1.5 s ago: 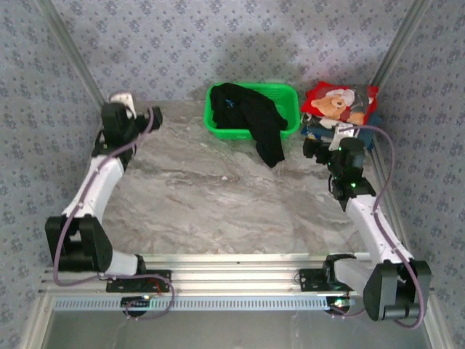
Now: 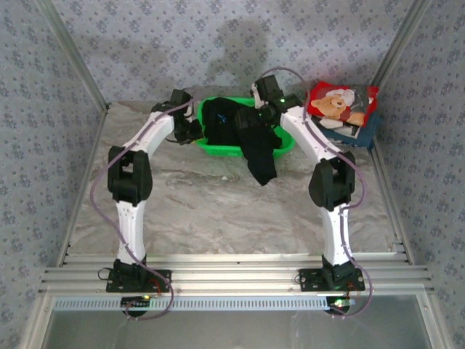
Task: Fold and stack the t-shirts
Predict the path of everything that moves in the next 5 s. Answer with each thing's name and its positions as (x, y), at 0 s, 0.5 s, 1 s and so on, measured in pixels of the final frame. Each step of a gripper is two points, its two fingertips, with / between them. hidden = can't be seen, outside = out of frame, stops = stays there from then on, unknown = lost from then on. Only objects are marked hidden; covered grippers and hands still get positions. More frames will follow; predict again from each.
green plastic basket: (245, 127) (234, 143) (189, 142) (128, 136) (112, 130) (113, 125) (114, 122) (115, 125) stops
black t-shirt: (243, 132) (232, 149) (246, 141) (281, 123) (252, 149) (240, 169) (235, 172) (235, 169) (234, 169) (233, 164) (224, 182)
robot's left gripper: (198, 140)/(200, 139) (188, 161)/(190, 160) (158, 164)/(160, 162) (111, 167)/(111, 164) (112, 166)/(111, 164) (121, 161)/(119, 146) (124, 143)/(130, 118) (181, 190)/(199, 175) (174, 198)/(193, 183) (150, 216)/(167, 198) (151, 234)/(167, 215)
robot's right gripper: (242, 121)/(266, 118) (226, 154)/(240, 150) (227, 103)/(228, 103) (283, 55)/(284, 55) (251, 135)/(252, 135) (227, 151)/(239, 152) (240, 155)/(258, 157) (260, 188)/(275, 198) (254, 182)/(256, 184) (223, 172)/(223, 172) (183, 210)/(196, 216)

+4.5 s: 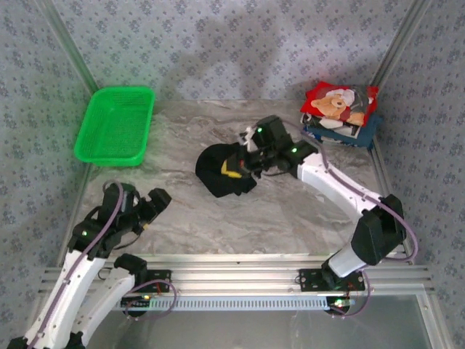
black t-shirt: (233, 164) (224, 182) (224, 182) (224, 182) (224, 182) (227, 170) (230, 159) (232, 153) (232, 167) stops
robot's left gripper: (151, 216)/(167, 198) (151, 234)/(167, 215) (166, 240)/(180, 223) (179, 221)/(190, 213) (190, 211)/(195, 209) (192, 189)/(192, 189) (181, 180)/(181, 180) (179, 188)/(183, 191) (171, 197)/(190, 198) (174, 228)/(188, 216) (179, 225)/(190, 214)
robot's right gripper: (224, 171)/(224, 171) (183, 210)/(195, 217) (226, 183)/(239, 189) (235, 193)/(248, 196) (253, 189)/(265, 193) (240, 171)/(252, 176) (231, 153)/(231, 154) (261, 129)/(262, 129) (253, 146)/(262, 153) (252, 157)/(269, 163) (257, 170)/(274, 175)

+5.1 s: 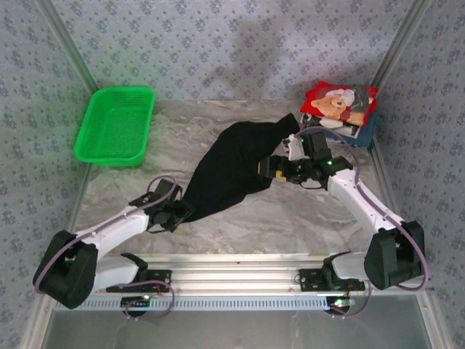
black t-shirt: (232, 167) (233, 167) (230, 167) (226, 167) (223, 165) (225, 153) (250, 139) (259, 123) (234, 154) (206, 192) (208, 195)
robot's left gripper: (180, 222)/(190, 212) (184, 212)/(184, 212) (168, 194)/(168, 194) (164, 198)/(164, 198) (166, 186)/(166, 186) (157, 174)/(157, 174) (142, 126)/(142, 126) (160, 58)/(160, 58) (128, 122)/(128, 122) (136, 138)/(136, 138) (143, 150)/(143, 150)
robot's right gripper: (259, 170)/(276, 175) (271, 180)/(290, 187) (281, 155)/(298, 163) (248, 177)/(262, 180) (247, 165)/(258, 168) (253, 146)/(254, 146) (288, 97)/(289, 97) (317, 61)/(317, 61) (203, 181)/(203, 182) (208, 152)/(220, 159) (231, 155)/(244, 155)

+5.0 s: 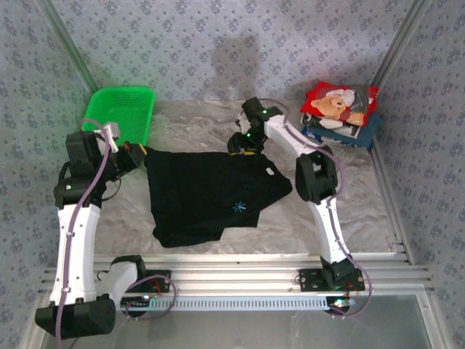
black t-shirt: (208, 195) (208, 196) (213, 165) (224, 156) (238, 167) stops
robot's left gripper: (143, 150)/(143, 150) (144, 154)/(144, 154) (144, 150)/(144, 150) (140, 117)/(140, 117) (162, 200)/(162, 200) (160, 205)/(160, 205) (159, 209)/(159, 209) stops
robot's right gripper: (231, 152)/(245, 153) (225, 164)/(237, 159) (238, 148)/(238, 148) (267, 107)/(267, 107) (279, 193)/(290, 194) (259, 157)/(270, 161) (254, 145)/(265, 149) (257, 129)/(267, 138) (247, 135)/(259, 143) (252, 146)/(254, 147) (251, 144)/(252, 144)

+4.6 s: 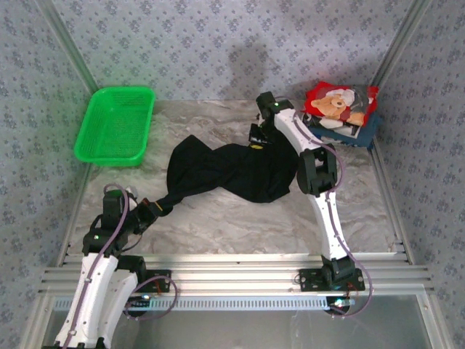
black t-shirt: (238, 167) (237, 167) (236, 170) (233, 175) (232, 177) stops
robot's right gripper: (254, 146)/(254, 147) (249, 141)/(249, 141) (224, 179)/(224, 179) (217, 238)/(222, 237) (215, 191)/(228, 192) (202, 200)/(215, 200) (207, 207)/(220, 204) (204, 200)/(216, 198) (211, 195)/(214, 195) (217, 188)/(218, 188) (228, 212)/(234, 211)

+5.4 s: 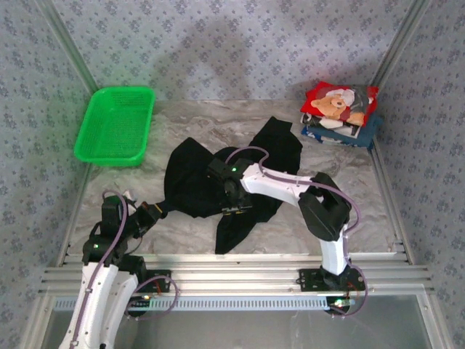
black t-shirt: (232, 182) (232, 182) (232, 182) (232, 182) (232, 182) (233, 182) (233, 179) (231, 169) (229, 157) (233, 141) (236, 125)
robot's left gripper: (158, 210)/(158, 210) (159, 211)/(159, 211) (159, 211)/(159, 211) (159, 212)/(159, 212) (159, 212)/(159, 212) (159, 212)/(159, 212) (151, 193)/(151, 193) (144, 186)/(144, 186) (122, 115)/(122, 115) (83, 54)/(83, 54) (86, 30)/(86, 30)
robot's right gripper: (229, 212)/(237, 211) (234, 206)/(241, 206) (224, 200)/(234, 204) (224, 204)/(233, 210) (225, 205)/(230, 208) (231, 202)/(231, 203) (257, 182)/(257, 182) (285, 189)/(285, 190) (313, 116)/(313, 117) (374, 64)/(374, 64) (398, 33)/(398, 33)

